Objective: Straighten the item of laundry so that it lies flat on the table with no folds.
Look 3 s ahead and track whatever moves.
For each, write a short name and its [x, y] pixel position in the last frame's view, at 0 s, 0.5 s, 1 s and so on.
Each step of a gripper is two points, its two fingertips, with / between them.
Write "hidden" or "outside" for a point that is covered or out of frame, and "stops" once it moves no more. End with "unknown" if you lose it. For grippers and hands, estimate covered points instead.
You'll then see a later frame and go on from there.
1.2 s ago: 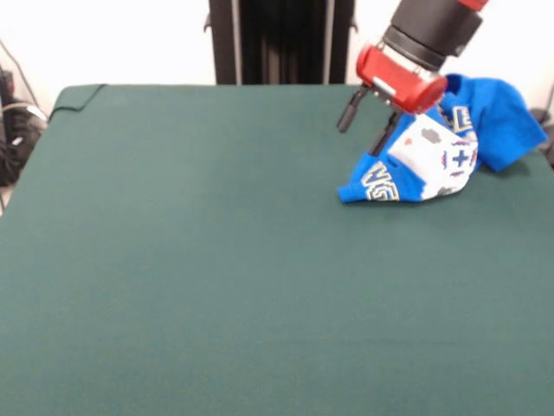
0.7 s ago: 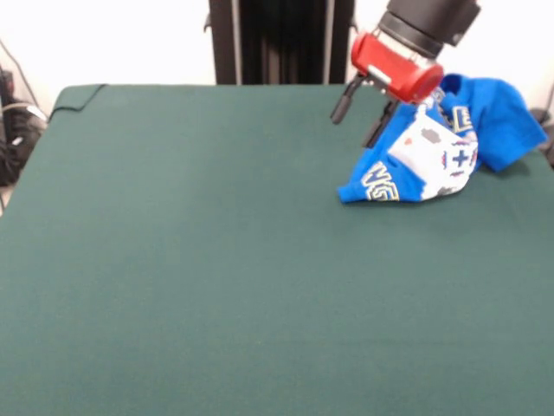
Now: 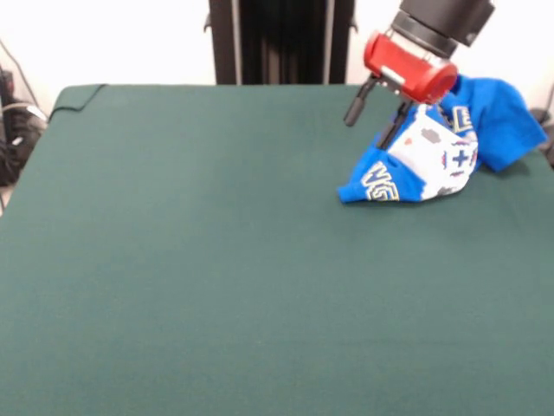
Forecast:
gripper: [376, 145]/[352, 127] [387, 156]/[365, 138] [375, 166]/[355, 148] [385, 193]/[365, 176] [396, 204]/[375, 187] [393, 199]/[390, 196] [388, 192]/[388, 192]

